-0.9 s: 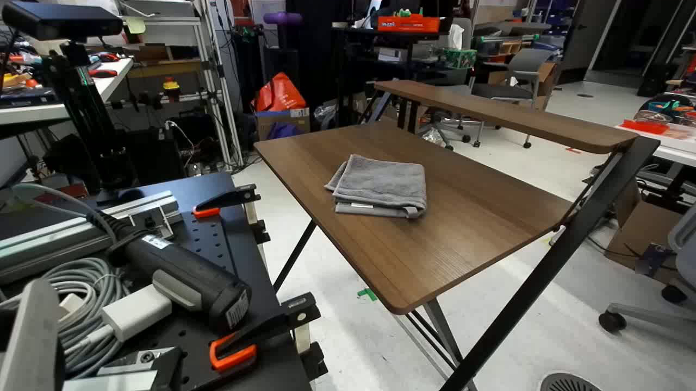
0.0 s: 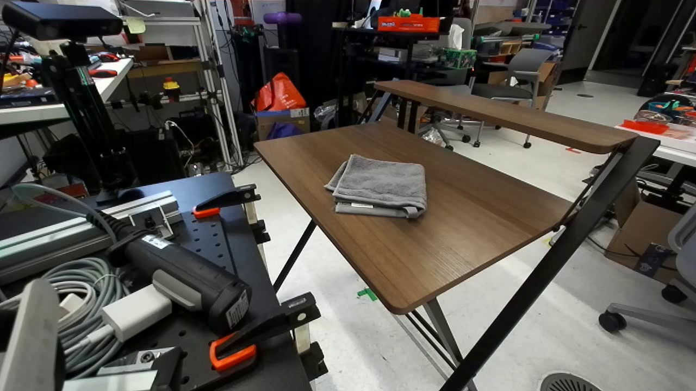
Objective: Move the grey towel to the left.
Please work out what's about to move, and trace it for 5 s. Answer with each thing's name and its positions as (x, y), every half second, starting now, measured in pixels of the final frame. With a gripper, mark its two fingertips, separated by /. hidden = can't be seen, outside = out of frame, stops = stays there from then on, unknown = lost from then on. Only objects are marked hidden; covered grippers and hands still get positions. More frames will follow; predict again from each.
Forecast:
robot gripper: outside outside outside outside outside (372, 64)/(362, 59) (367, 116)/(359, 103) (366, 171)/(361, 151) (369, 191)/(365, 172) (373, 195)/(370, 181) (371, 195)/(370, 185)

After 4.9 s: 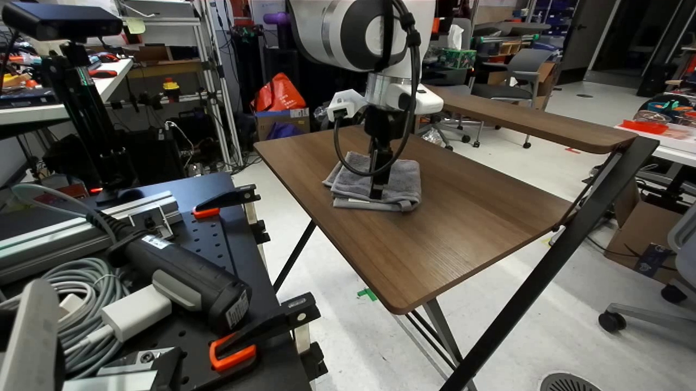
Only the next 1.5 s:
grey folded towel: (374, 182) (356, 171) (338, 160) (324, 151)
robot gripper: (375, 199)/(374, 188) (359, 186)/(357, 176) (342, 172)/(341, 164) (328, 162)/(327, 154)

